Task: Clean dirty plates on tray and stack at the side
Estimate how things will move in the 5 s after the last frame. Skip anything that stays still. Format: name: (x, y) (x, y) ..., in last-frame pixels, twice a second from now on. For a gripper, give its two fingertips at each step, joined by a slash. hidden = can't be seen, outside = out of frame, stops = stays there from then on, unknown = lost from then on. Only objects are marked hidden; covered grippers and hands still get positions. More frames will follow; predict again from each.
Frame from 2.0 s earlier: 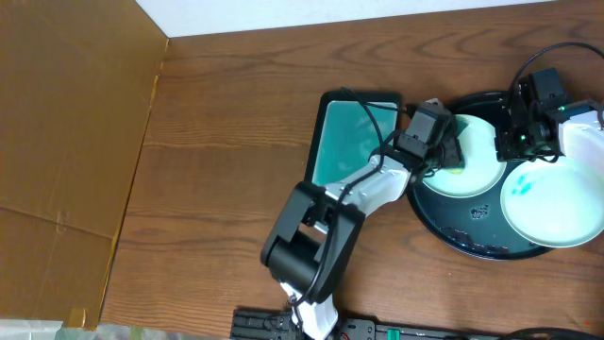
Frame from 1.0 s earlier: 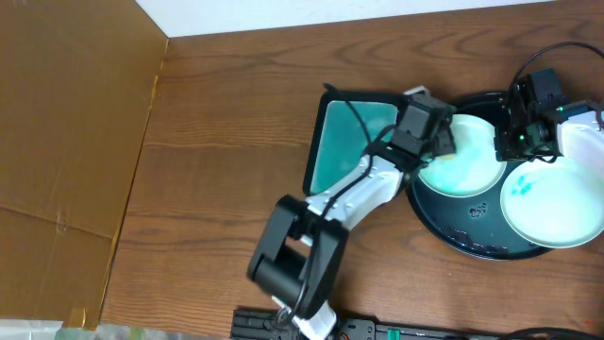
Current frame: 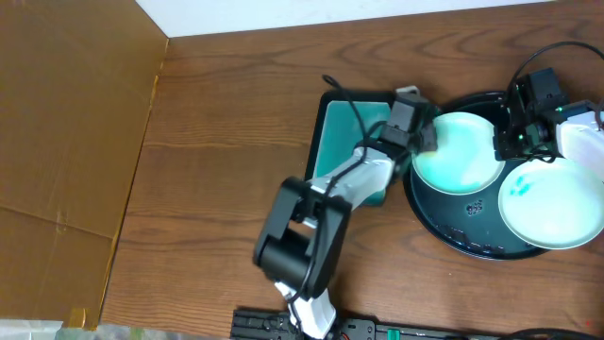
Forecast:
white plate: (459, 153) (461, 152) (461, 151) (470, 141) (486, 124) (501, 107) (510, 106) (548, 89) hidden hidden hidden
green and yellow sponge: (425, 134) (446, 149) (439, 145) (411, 137) (383, 136) (354, 135) (343, 135) stops
left gripper: (433, 146)/(419, 143) (454, 162)/(439, 158) (446, 157)/(431, 154) (419, 148)/(404, 145) (391, 146)/(376, 144) (364, 143)/(348, 142) (353, 142)/(337, 142) stops
right gripper: (494, 144)/(497, 153) (494, 142)/(497, 151) (494, 141)/(497, 150) (498, 127)/(501, 137) (504, 104)/(508, 114) (509, 82)/(515, 91) (509, 81)/(514, 90) (582, 80)/(585, 91) outside outside (595, 186)/(601, 194)

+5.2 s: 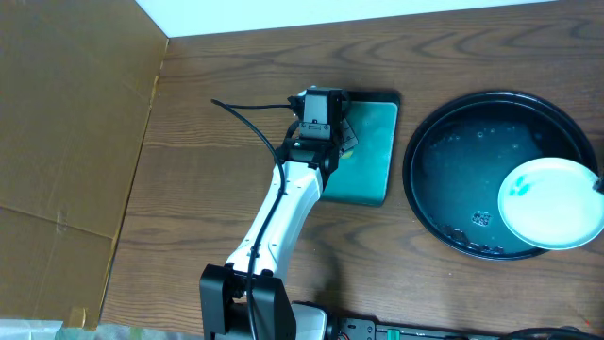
white plate: (552, 203) (552, 203) (551, 203) (545, 199) (526, 162) (503, 151) (479, 168) (473, 171) (471, 168) (469, 161) (469, 160)
green and yellow sponge: (343, 136) (343, 135) (343, 134) (343, 134) (343, 134) (343, 133) (343, 132) (363, 128) (410, 132) (456, 143) (457, 156)
left gripper: (353, 144)/(337, 144) (353, 142)/(337, 142) (353, 141)/(337, 141) (353, 141)/(337, 141) (353, 141)/(337, 141) (353, 140)/(337, 140) (354, 139)/(338, 139) (371, 139)/(355, 140) (417, 147)/(401, 145) (465, 158)/(449, 155) (469, 168)/(453, 165)
right gripper: (595, 186)/(601, 194) (576, 198)/(588, 205) (563, 209)/(578, 215) (567, 216)/(580, 221) (560, 187)/(570, 192) (544, 165)/(551, 171) (522, 157)/(528, 164) (513, 159)/(518, 166) (509, 158)/(513, 167) stops

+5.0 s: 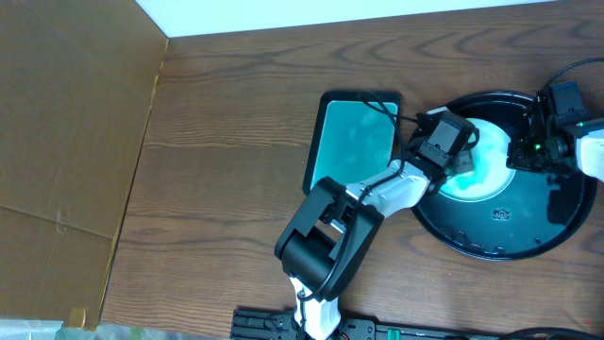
white plate: (469, 160) (470, 160) (470, 159) (469, 157) (468, 156) (469, 155) (469, 155) (472, 155) (478, 144) (481, 136) (476, 162)
green and yellow sponge: (457, 156) (451, 136) (456, 129) (448, 131) (442, 130) (455, 147) (438, 136) (412, 107) (365, 120) (375, 116) (412, 122)
left gripper: (469, 168)/(453, 165) (462, 153)/(446, 150) (465, 149)/(449, 147) (456, 152)/(441, 149) (447, 151)/(432, 147) (456, 167)/(441, 164) (444, 157)/(429, 153) (422, 128)/(406, 126) (375, 133)/(359, 132) (383, 134)/(367, 134) (414, 140)/(399, 139)
right gripper: (508, 156)/(512, 164) (508, 156)/(512, 164) (508, 155)/(511, 164) (507, 154)/(511, 163) (507, 154)/(511, 162) (508, 154)/(511, 162) (507, 154)/(511, 163) (507, 153)/(511, 162) (491, 142)/(498, 149) (491, 142)/(498, 149) (506, 152)/(512, 161)

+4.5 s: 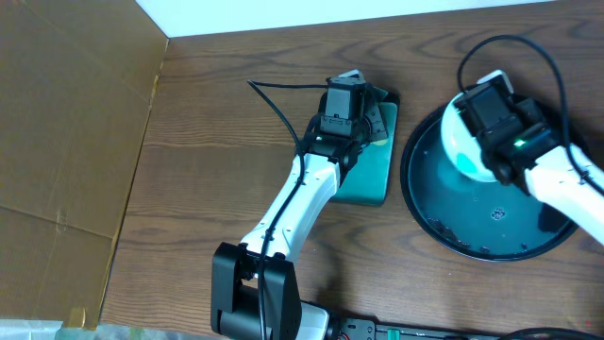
white plate: (481, 136) (476, 162) (473, 174) (475, 173) (474, 170) (473, 169) (474, 173) (474, 173) (473, 168) stops
green and yellow sponge: (375, 116) (412, 122) (456, 136) (456, 152) (448, 143) (452, 139) (454, 143) (454, 153) (452, 135) (457, 133) (451, 137)
left gripper: (383, 134)/(367, 134) (414, 140)/(399, 139) (458, 157)/(443, 154) (462, 170)/(447, 166) (456, 161)/(441, 158) (457, 161)/(442, 157) (456, 165)/(441, 162) (457, 174)/(441, 170) (455, 158)/(439, 155) (458, 156)/(442, 152) (452, 160)/(437, 156)
right gripper: (491, 142)/(498, 149) (506, 152)/(512, 161) (510, 168)/(513, 177) stops

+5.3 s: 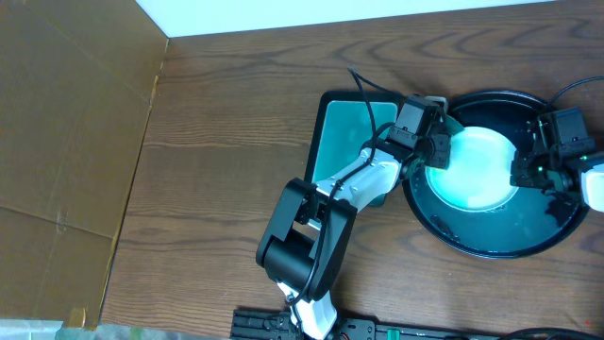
white plate: (472, 169) (473, 168) (473, 165) (482, 159) (497, 136) (510, 109) (515, 102) (511, 119) (524, 100) (538, 111) (548, 113)
green and yellow sponge: (444, 140) (455, 140) (441, 128) (393, 124) (368, 136) (355, 144) stops
left gripper: (445, 163)/(430, 160) (458, 163)/(443, 159) (445, 151)/(430, 147) (400, 144)/(385, 142) (378, 145)/(361, 144) (367, 140)/(344, 141) (363, 132)/(334, 135) stops
right gripper: (512, 170)/(515, 178) (512, 170)/(515, 178) (512, 168)/(515, 177) (514, 156)/(519, 165) (515, 124)/(522, 131) (516, 91)/(525, 96) (518, 83)/(527, 90) (518, 110)/(526, 117) (530, 112)/(539, 119) (537, 83)/(545, 90) (536, 87)/(545, 94)

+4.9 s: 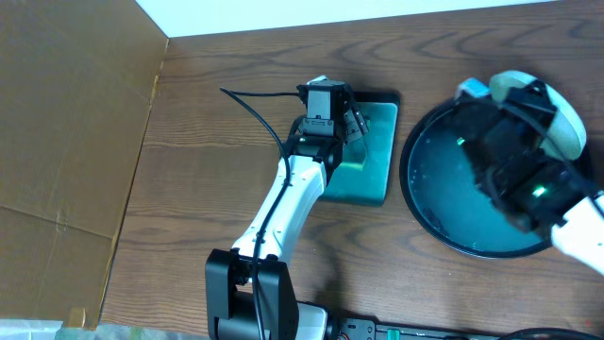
white plate: (538, 115) (586, 102) hidden hidden hidden hidden hidden hidden hidden hidden hidden
left gripper: (363, 133)/(334, 136) (363, 133)/(334, 136) (363, 133)/(334, 136) (363, 133)/(334, 136) (363, 133)/(334, 136) (363, 133)/(334, 136) (363, 133)/(334, 136) (363, 133)/(334, 136) (363, 133)/(334, 136) (363, 133)/(334, 136) (358, 153)/(329, 153)
right gripper: (536, 87)/(545, 94) outside outside outside (595, 179)/(602, 185) (570, 216)/(575, 194) (570, 207)/(569, 222) (571, 200)/(565, 245) (576, 198)/(568, 246) stops

